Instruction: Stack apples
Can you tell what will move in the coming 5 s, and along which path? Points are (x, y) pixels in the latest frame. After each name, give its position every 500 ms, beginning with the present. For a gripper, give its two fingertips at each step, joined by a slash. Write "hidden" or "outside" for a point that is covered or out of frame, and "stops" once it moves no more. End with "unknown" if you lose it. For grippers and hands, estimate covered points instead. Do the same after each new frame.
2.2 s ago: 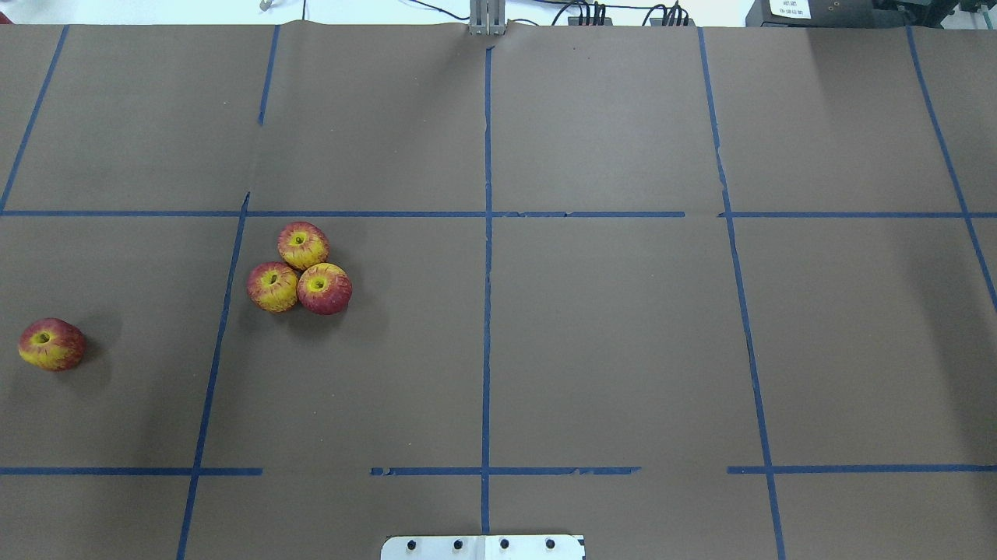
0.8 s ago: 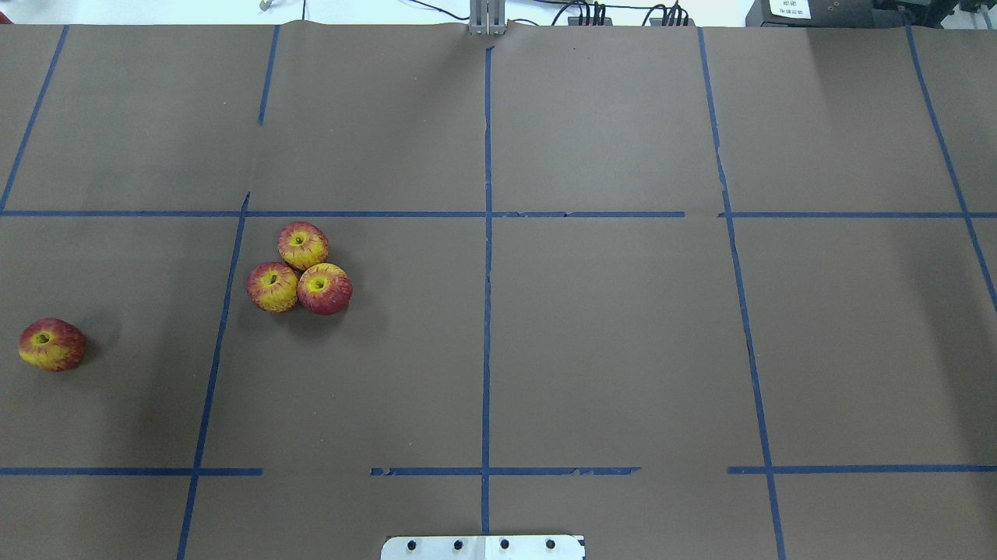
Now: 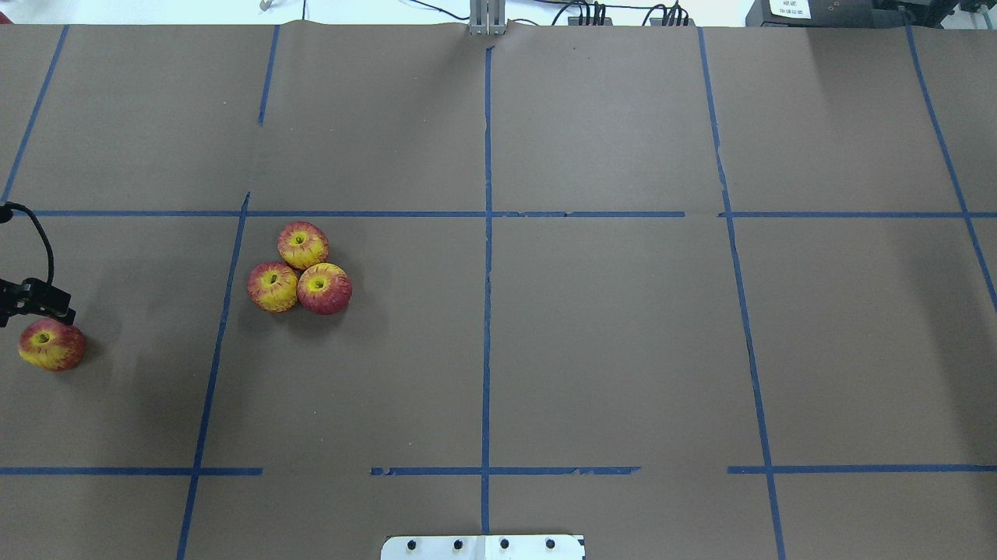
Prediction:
red-yellow apple: (51, 344) (53, 342) (55, 341) (56, 339) (118, 278) (208, 272) (277, 271) (283, 266) stops
robot's left gripper: (6, 318)/(67, 318) (14, 335)/(76, 335) (20, 351)/(81, 352) (43, 346)/(88, 347) (100, 288)/(149, 287) (225, 266)/(272, 260) (263, 286)/(309, 282) (265, 276)/(311, 273) (269, 275)/(314, 272) (273, 275)/(318, 273) (254, 267)/(314, 263)

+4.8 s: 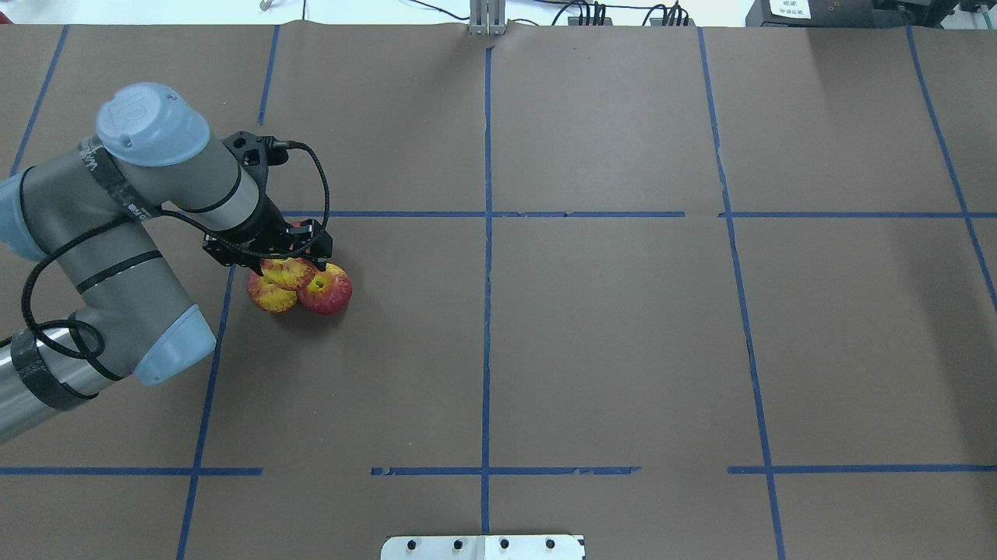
robot's left gripper: (266, 271)/(320, 268) (228, 254)/(291, 248) (90, 198)/(161, 194) outside outside outside outside outside stops

